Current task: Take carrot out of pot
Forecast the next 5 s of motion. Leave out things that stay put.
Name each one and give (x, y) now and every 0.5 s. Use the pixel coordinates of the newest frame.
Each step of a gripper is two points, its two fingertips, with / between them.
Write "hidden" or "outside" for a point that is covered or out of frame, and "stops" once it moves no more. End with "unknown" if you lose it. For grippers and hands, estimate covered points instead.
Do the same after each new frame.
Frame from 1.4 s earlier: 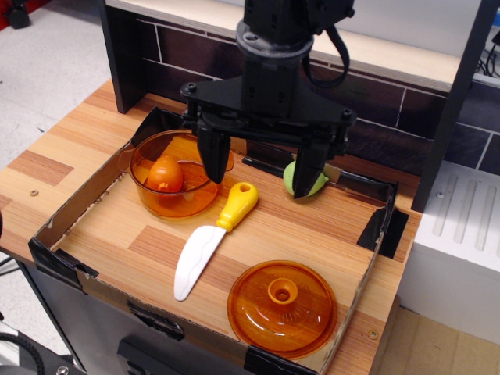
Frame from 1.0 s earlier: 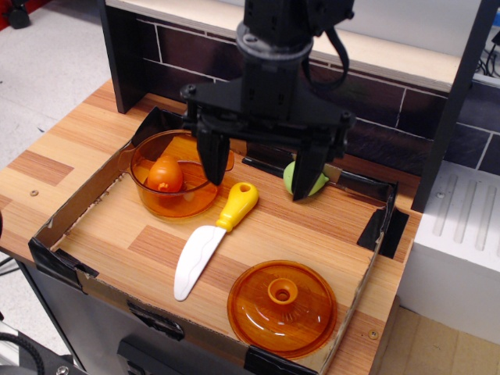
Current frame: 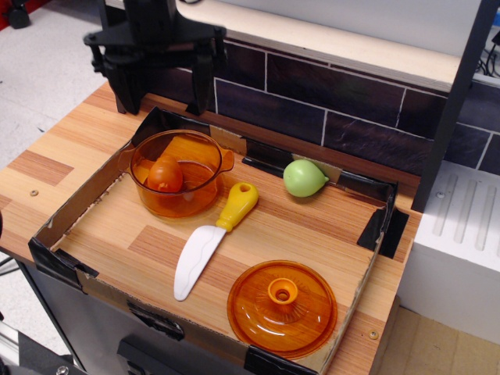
orange toy carrot: (165, 176) (165, 176) (165, 176) (165, 176) (166, 177) (167, 177) (169, 177) (177, 173) (179, 130) (264, 147) (338, 209)
black robot gripper: (133, 114)/(202, 112) (130, 132)/(198, 130) (130, 148)/(197, 145) (142, 166)/(205, 164) (143, 174)/(206, 172) (144, 182)/(206, 179) (145, 190)/(206, 186) (154, 187)/(204, 183) (156, 151)/(207, 141) (236, 167)/(289, 161) (309, 227)/(361, 225)

